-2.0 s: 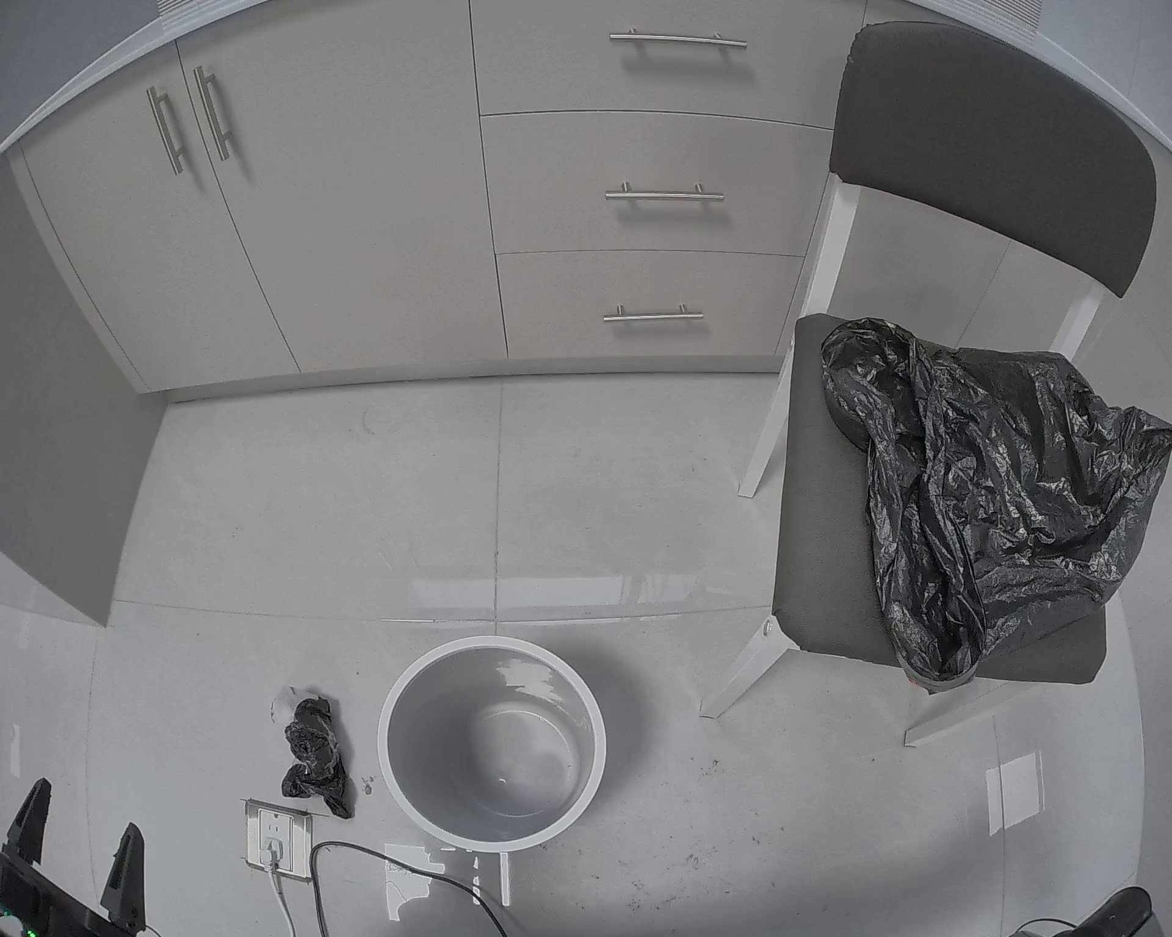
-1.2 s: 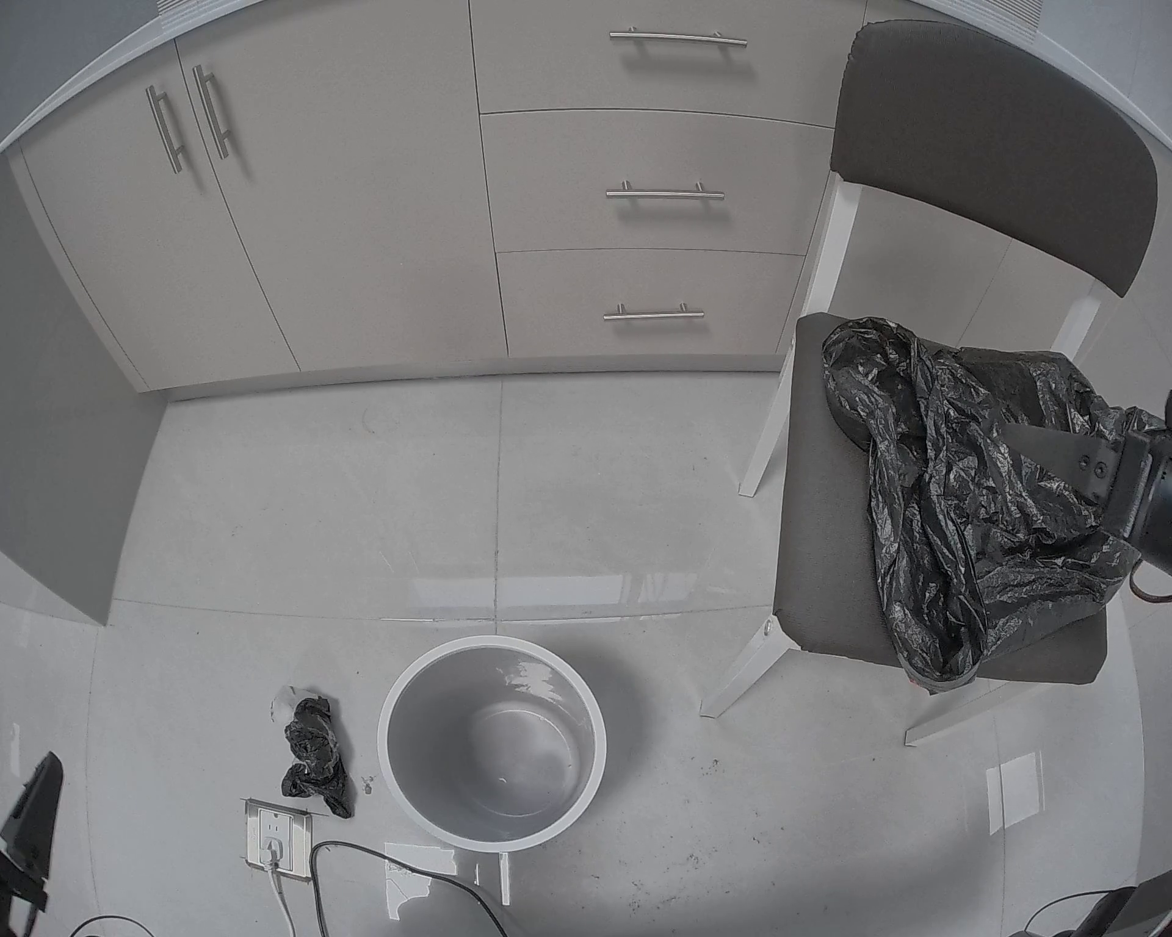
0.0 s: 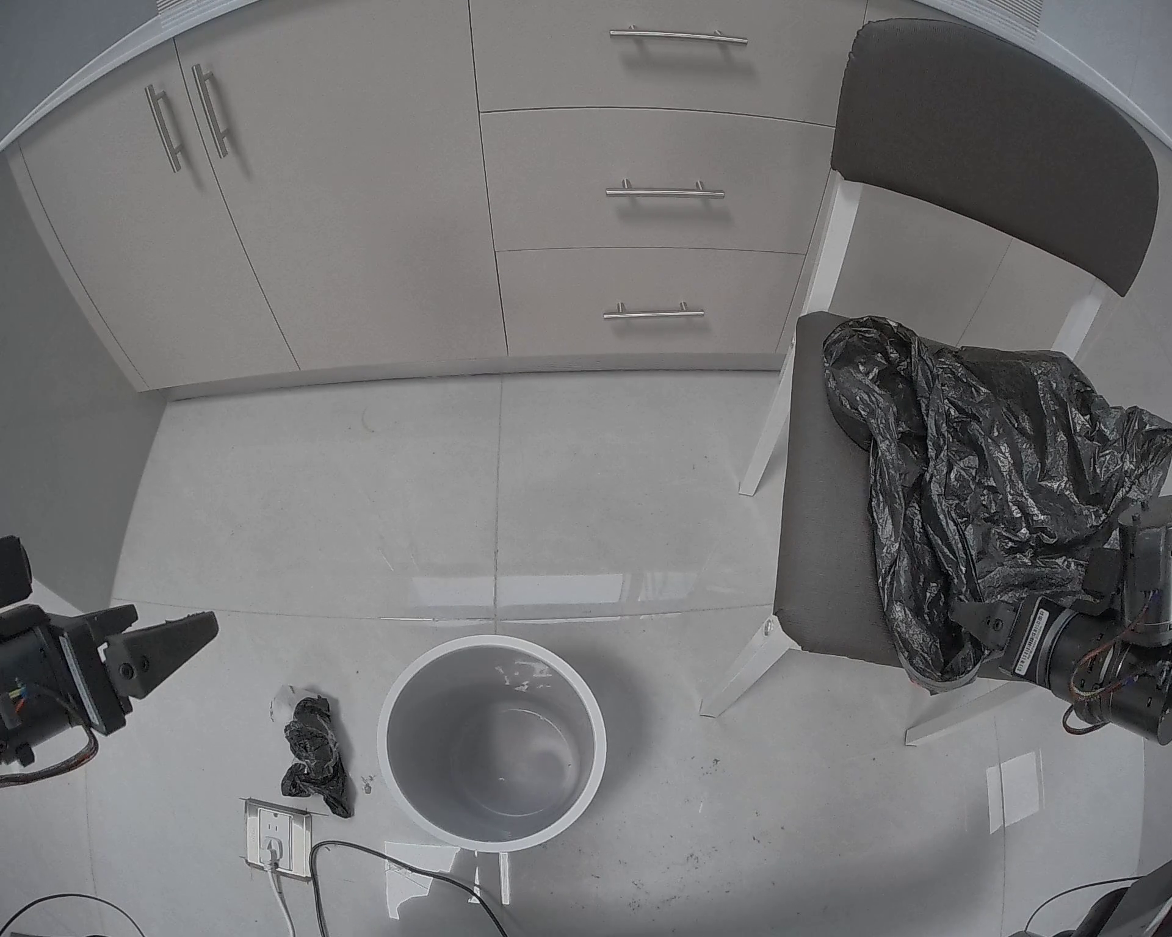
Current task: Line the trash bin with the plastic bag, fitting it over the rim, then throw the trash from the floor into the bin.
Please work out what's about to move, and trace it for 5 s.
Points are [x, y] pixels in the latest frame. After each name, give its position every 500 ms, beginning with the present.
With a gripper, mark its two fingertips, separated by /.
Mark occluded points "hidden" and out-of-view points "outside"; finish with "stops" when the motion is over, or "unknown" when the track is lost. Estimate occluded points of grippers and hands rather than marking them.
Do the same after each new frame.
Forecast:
black plastic bag: [989, 487] [989, 487] [989, 487] [982, 483] [968, 471] [922, 509] [864, 581] [864, 593] [847, 608] [816, 642] [838, 609]
robot's left gripper: [134, 615]/[209, 620] [163, 623]/[243, 627] [168, 626]/[248, 630] [164, 619]/[244, 623] [160, 606]/[225, 579] [190, 605]/[229, 570] [259, 626]/[292, 563] [389, 606]/[439, 504] [477, 551]/[540, 474] [508, 578]/[575, 504] [552, 623]/[628, 558]
robot's right gripper: [962, 606]/[1036, 637] [926, 605]/[1002, 637] [912, 615]/[986, 644] [955, 620]/[958, 621] [907, 569]/[909, 572] [878, 556]/[879, 555] [866, 641]/[868, 636] [874, 515]/[876, 511] [834, 489]/[837, 483] [792, 488]/[796, 480] [771, 408]/[776, 401]

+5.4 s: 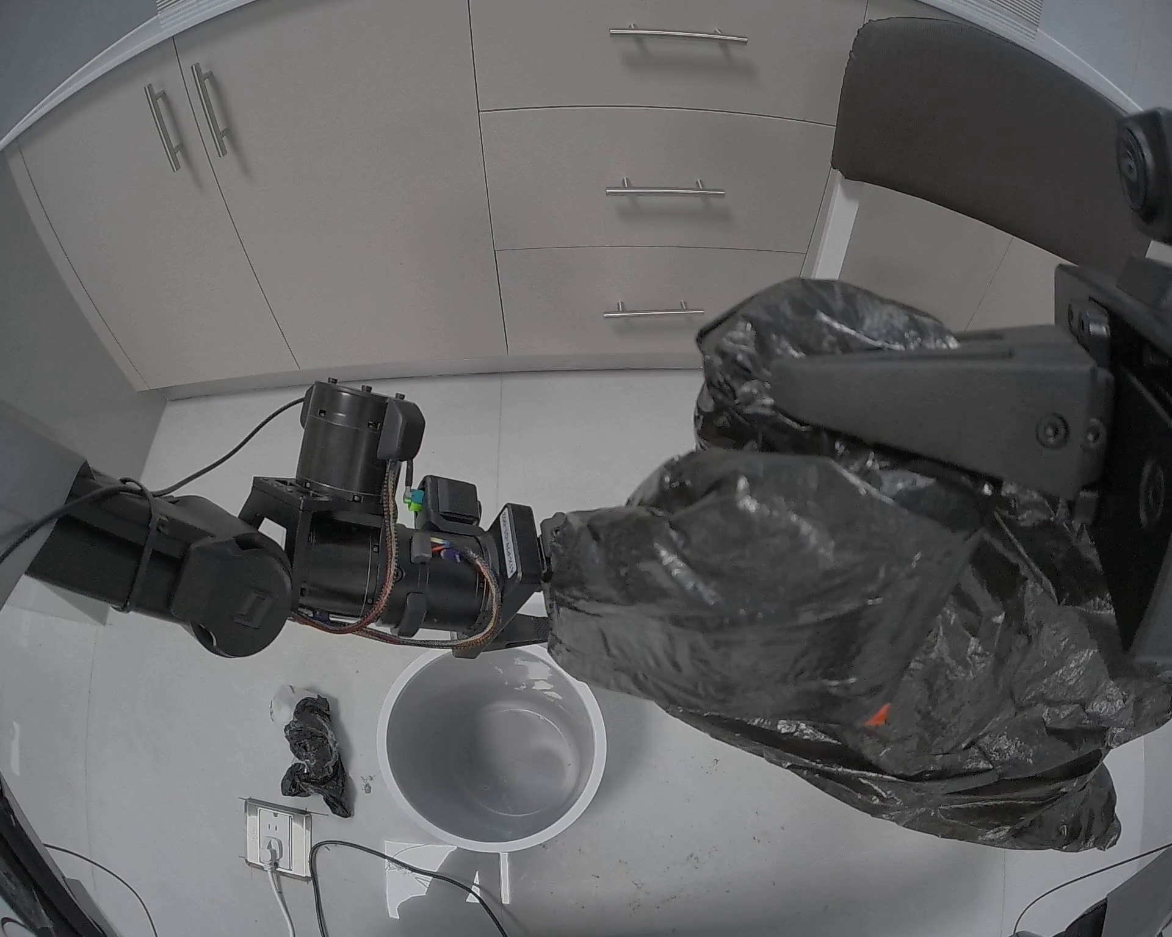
black plastic bag: [855, 582] [853, 578] [857, 567] [814, 598] [712, 636] [506, 681] [311, 716] [278, 723] [297, 714] [319, 710] [361, 708]
robot's left gripper: [573, 629]/[645, 561] [596, 654]/[657, 554] [598, 653]/[652, 564] [618, 615]/[621, 610] [514, 687]/[517, 685] [288, 712]/[289, 711] [166, 746]/[166, 746] [190, 670]/[191, 670] [221, 654]/[223, 654] [260, 648]/[262, 648] [310, 664]/[313, 663]
robot's right gripper: [790, 363]/[794, 357] [807, 345]/[810, 340] [831, 317]/[834, 313] [847, 332]/[849, 327] [763, 379]/[768, 373] [538, 244]/[551, 243] [291, 495]/[303, 490] [315, 539]/[324, 536] [336, 572]/[343, 569] [350, 605]/[357, 602] [400, 609]/[406, 607]

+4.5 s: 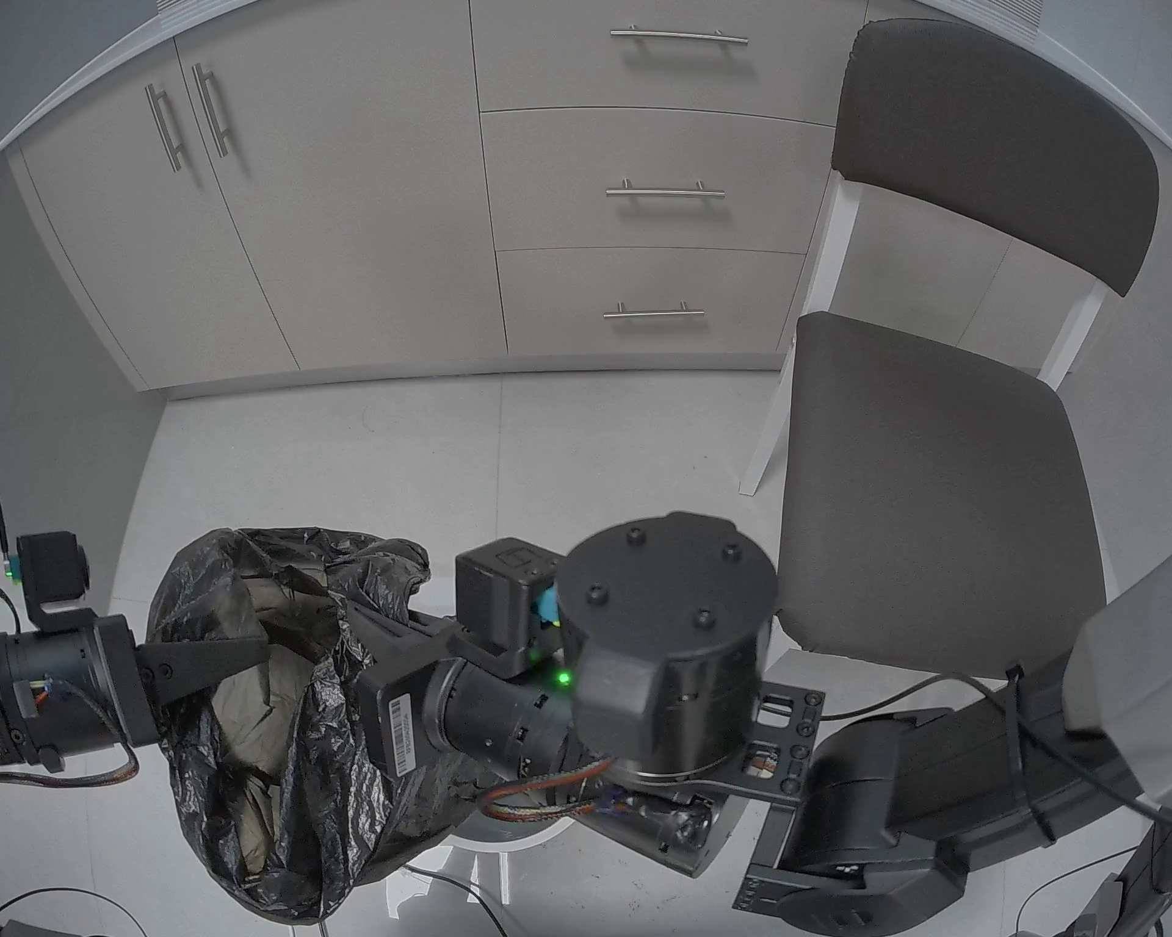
black plastic bag: [319, 710] [361, 708] [388, 711] [416, 714] [452, 712] [474, 710] [485, 701] [485, 704] [486, 710] [486, 719] [487, 728]
robot's left gripper: [260, 648]/[262, 648] [310, 664]/[313, 663] [335, 695]/[338, 695] [365, 672]/[368, 671] [406, 670]/[409, 670] [424, 680]/[427, 679] [413, 682]/[417, 682] [401, 717]/[404, 717] [387, 749]/[391, 750] [369, 762]/[406, 768] [335, 761]/[419, 777]
robot's right gripper: [350, 605]/[357, 602] [400, 609]/[406, 607] [409, 644]/[415, 643] [443, 648]/[448, 647] [487, 638]/[492, 637] [515, 629]/[520, 629] [550, 623]/[555, 623] [573, 631]/[577, 630] [584, 647]/[588, 646] [586, 657]/[590, 656] [580, 661]/[584, 659]

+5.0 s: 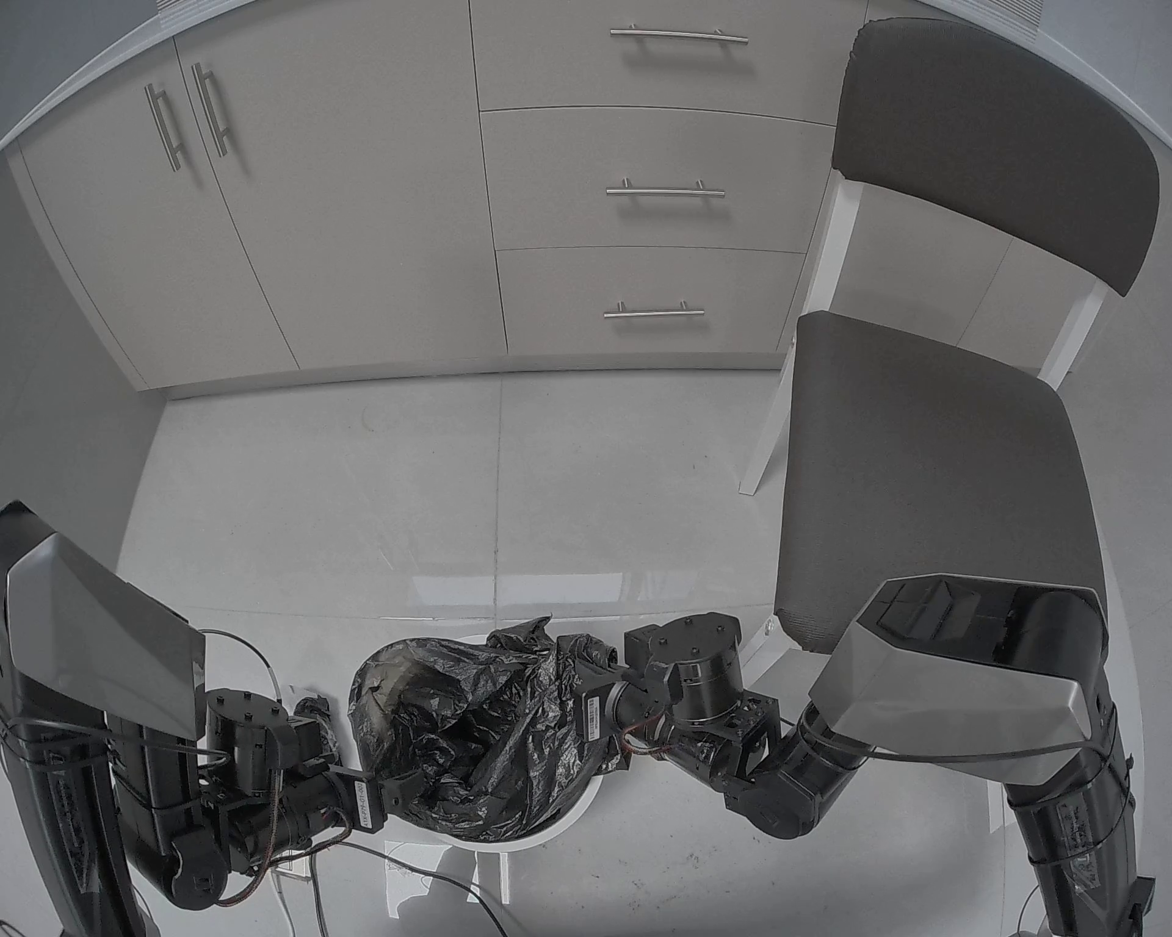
robot's left gripper: [335, 761]/[419, 777] [308, 741]/[391, 756] [314, 753]/[397, 774] [323, 792]/[405, 823] [323, 812]/[402, 853] [319, 824]/[397, 869] [305, 769]/[386, 804] [305, 766]/[386, 800] [318, 789]/[401, 817] [372, 750]/[450, 765] [447, 723]/[525, 747]
robot's right gripper: [580, 661]/[584, 659] [579, 666]/[583, 664] [581, 664]/[585, 663] [585, 661]/[589, 660] [591, 657]/[595, 656] [592, 661]/[596, 660] [592, 659]/[597, 658] [594, 664]/[598, 663] [588, 688]/[592, 687] [587, 676]/[591, 675] [548, 649]/[552, 648]

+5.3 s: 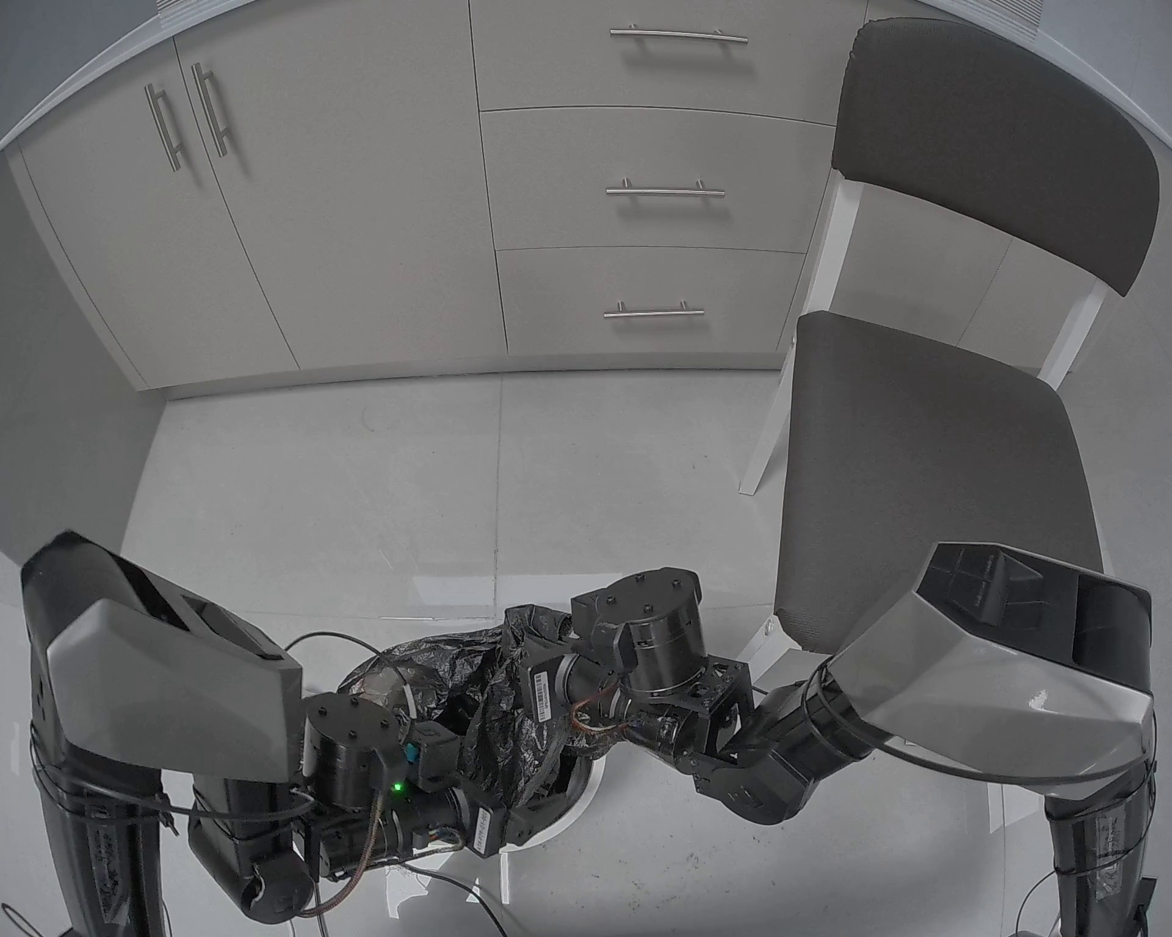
black plastic bag: [472, 730] [471, 726] [470, 721] [469, 717] [469, 714] [469, 712] [471, 709] [479, 706] [489, 705] stops
robot's left gripper: [480, 752]/[560, 800] [488, 754]/[573, 802] [483, 725]/[573, 760] [484, 716]/[575, 743] [480, 714]/[572, 739] [501, 718]/[544, 730] [520, 718]/[524, 719] [507, 709]/[511, 710] [461, 702]/[465, 702] stops
robot's right gripper: [529, 636]/[533, 634] [518, 626]/[523, 625] [509, 626]/[514, 624] [500, 630]/[505, 628] [502, 627]/[507, 625] [504, 625]/[509, 623] [513, 648]/[518, 646] [460, 650]/[559, 619] [527, 638]/[626, 618] [532, 664]/[633, 645] [482, 708]/[586, 683]

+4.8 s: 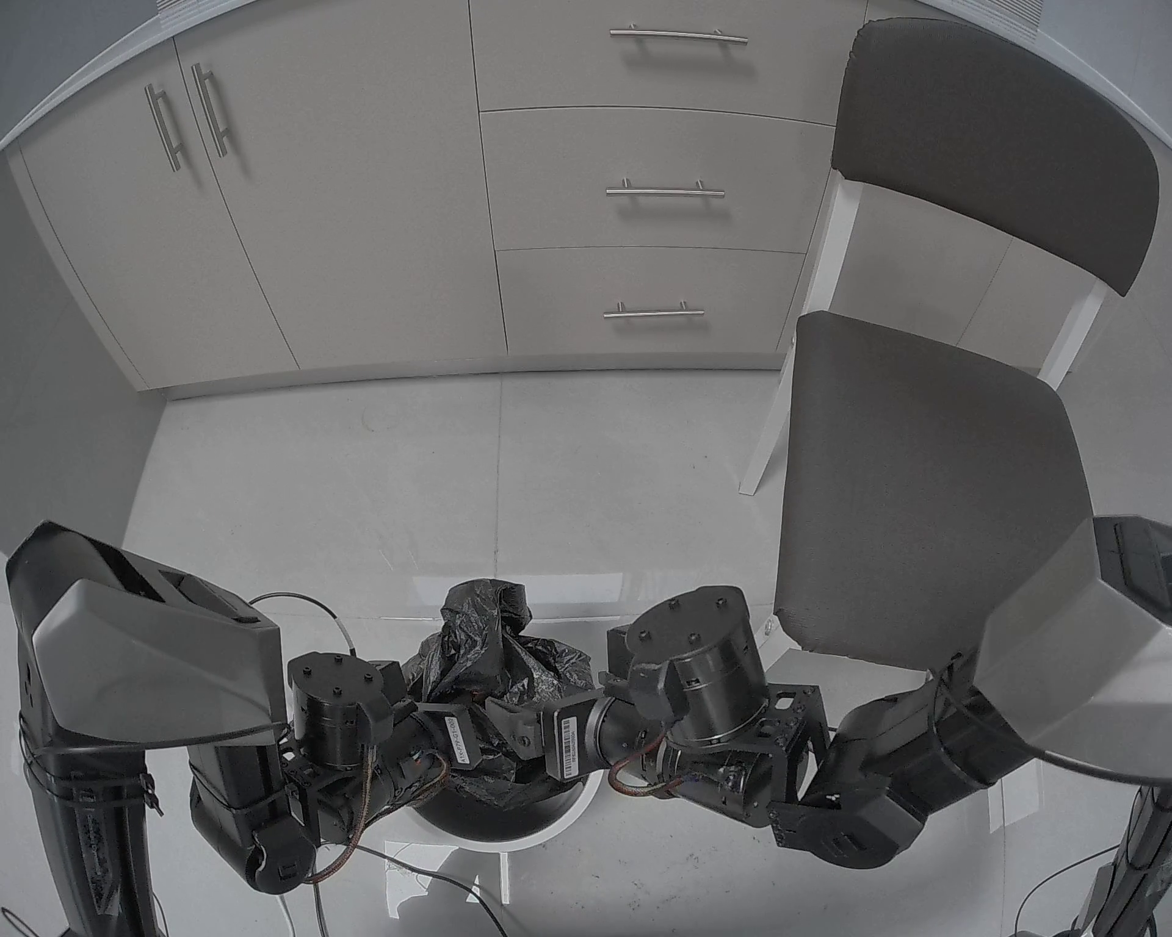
black plastic bag: [491, 701] [491, 701] [491, 703] [489, 704] [488, 704] [486, 712] [482, 722] stops
robot's left gripper: [463, 696]/[467, 696] [467, 695]/[471, 695] [467, 697]/[471, 697] [469, 699]/[473, 699] [470, 715]/[474, 715] [491, 771]/[496, 771] [542, 809]/[546, 811] [558, 815]/[562, 816] [558, 814]/[563, 815] [560, 809]/[564, 810] [556, 804]/[560, 805]
robot's right gripper: [492, 701]/[598, 674] [505, 689]/[599, 672] [531, 699]/[618, 678] [531, 721]/[616, 698] [539, 696]/[630, 679] [545, 627]/[646, 629] [524, 632]/[629, 630] [480, 712]/[586, 695] [454, 716]/[557, 700] [479, 727]/[579, 713] [531, 739]/[631, 722]

